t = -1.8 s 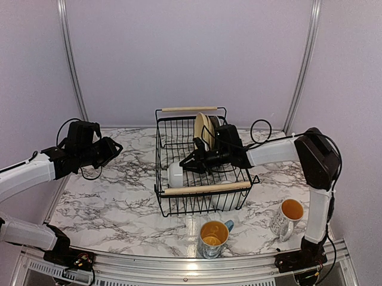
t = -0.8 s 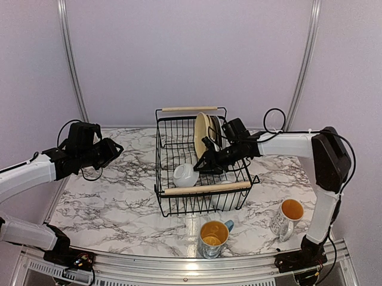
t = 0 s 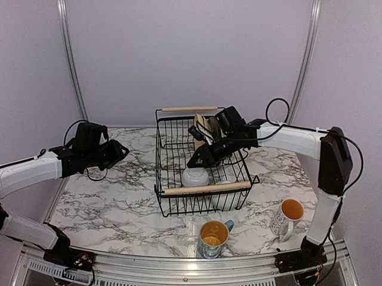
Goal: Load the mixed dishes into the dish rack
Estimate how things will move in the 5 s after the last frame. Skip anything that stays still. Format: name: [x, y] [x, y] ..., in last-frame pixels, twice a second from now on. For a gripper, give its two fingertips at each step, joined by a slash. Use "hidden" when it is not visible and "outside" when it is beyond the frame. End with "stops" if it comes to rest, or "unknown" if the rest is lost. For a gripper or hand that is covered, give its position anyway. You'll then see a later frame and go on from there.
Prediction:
small white bowl: [195, 178] [198, 178] [201, 177] [205, 176] stops
blue butterfly mug: [214, 239] [214, 239] [214, 239] [214, 239] [214, 239] [214, 239] [214, 239] [214, 239] [214, 240] [211, 216] [198, 134]
robot's left gripper: [121, 156]/[128, 151] [122, 155]/[129, 150] [121, 155]/[129, 151] [122, 155]/[129, 150] [132, 119]/[141, 116] [209, 159]/[219, 168] [226, 236]/[230, 248] [213, 243]/[216, 252] [214, 249]/[214, 251] [226, 255]/[226, 257] [194, 134]/[195, 134]
robot's right gripper: [188, 166]/[193, 165] [183, 169]/[186, 165] [186, 176]/[189, 171] [191, 175]/[195, 170] [187, 156]/[191, 149] [246, 125]/[261, 109] [265, 147]/[281, 133] [266, 148]/[282, 133] [265, 151]/[280, 136] [265, 151]/[278, 134] [274, 121]/[283, 95]

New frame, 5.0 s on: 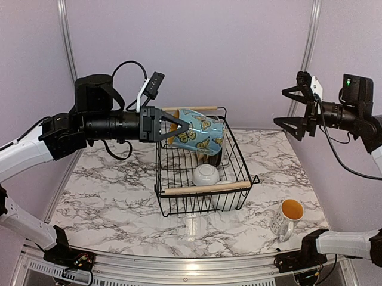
small white bowl: [206, 176] [206, 176] [206, 176] [206, 176] [206, 176] [206, 176] [206, 176] [186, 169] [175, 164] stops
blue butterfly mug: [198, 132] [190, 120] [191, 121] [192, 125] [191, 125] [191, 133] [192, 149] [198, 165] [200, 174] stops
robot's left gripper: [188, 128]/[189, 127] [172, 109]/[172, 108] [175, 111]/[174, 109] [176, 115]/[176, 113] [176, 115]/[175, 113] [171, 125]/[167, 115] [141, 135]/[144, 125] [127, 144]/[133, 136] [128, 145]/[135, 139] [170, 152]/[181, 152] [187, 167]/[200, 170]
robot's right gripper: [274, 120]/[283, 93] [234, 141]/[237, 108] [217, 143]/[220, 108] [207, 144]/[208, 108] [205, 138]/[207, 110] [200, 145]/[201, 117] [195, 154]/[193, 130] [180, 147]/[180, 142] [184, 148]/[184, 139] [214, 143]/[218, 132] [217, 161]/[221, 149]

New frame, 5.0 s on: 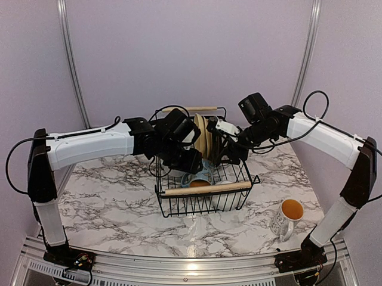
blue butterfly mug: [200, 174] [200, 174] [199, 174] [197, 174] [195, 172] [193, 169] [196, 167] [197, 166] [195, 168] [198, 170] [199, 171]
robot's left gripper: [188, 166]/[202, 169] [189, 167]/[206, 171] [193, 171]/[214, 175] [189, 175]/[208, 180] [181, 168]/[198, 178] [184, 162]/[199, 177] [187, 156]/[202, 174] [188, 155]/[203, 174] [181, 151]/[200, 170] [147, 137]/[171, 153] [128, 135]/[151, 146]
robot's right gripper: [217, 161]/[221, 149] [219, 159]/[225, 147] [221, 160]/[228, 149] [220, 160]/[227, 149] [214, 153]/[221, 144] [204, 153]/[210, 149] [200, 158]/[205, 156] [199, 159]/[203, 158] [196, 159]/[202, 154] [198, 168]/[206, 156] [197, 172]/[205, 157]

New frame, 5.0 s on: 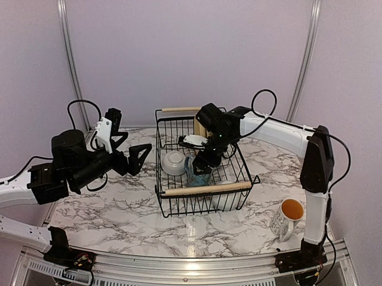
white patterned mug: [286, 219] [286, 219] [286, 219] [286, 219] [286, 219] [286, 219] [289, 205] [293, 186] [293, 156] [280, 126] [267, 121]
robot's left gripper: [128, 135]/[151, 146] [128, 139]/[151, 150] [128, 142]/[151, 151] [143, 137]/[166, 145] [169, 145]/[175, 148] [163, 137]/[187, 145] [176, 135]/[190, 140] [179, 133]/[198, 137] [186, 115]/[201, 107] [220, 133]/[229, 123] [237, 144]/[243, 133]
robot's right gripper: [197, 172]/[205, 157] [196, 169]/[204, 154] [195, 158]/[207, 139] [249, 135]/[260, 117] [283, 183]/[288, 169] [294, 199]/[298, 184] [292, 210]/[293, 201] [291, 205]/[291, 204] [309, 135]/[310, 134] [292, 117]/[292, 116] [283, 107]/[284, 107]

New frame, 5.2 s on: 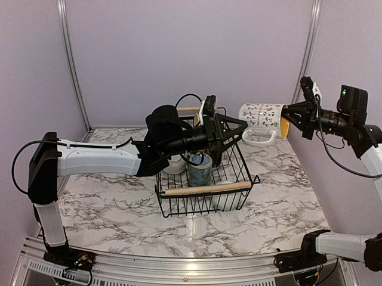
white patterned mug: [263, 122] [257, 129] [250, 136] [224, 140] [208, 153] [198, 170] [196, 188] [198, 190] [201, 187] stops
robot's left gripper: [244, 135]/[247, 125] [250, 147]/[251, 142] [243, 153]/[245, 150] [210, 146]/[215, 146] [176, 161]/[180, 165] [179, 170]/[182, 175] [178, 183]/[180, 188] [180, 184]/[182, 189] [186, 182]/[188, 187] [183, 179]/[187, 190] [172, 143]/[182, 159]
robot's right gripper: [280, 111]/[280, 110] [275, 115]/[275, 114] [271, 127]/[273, 111] [271, 148]/[274, 131] [268, 157]/[271, 141] [266, 164]/[269, 148] [265, 165]/[269, 149] [265, 169]/[268, 153] [264, 171]/[267, 155] [264, 171]/[267, 155] [264, 163]/[268, 147]

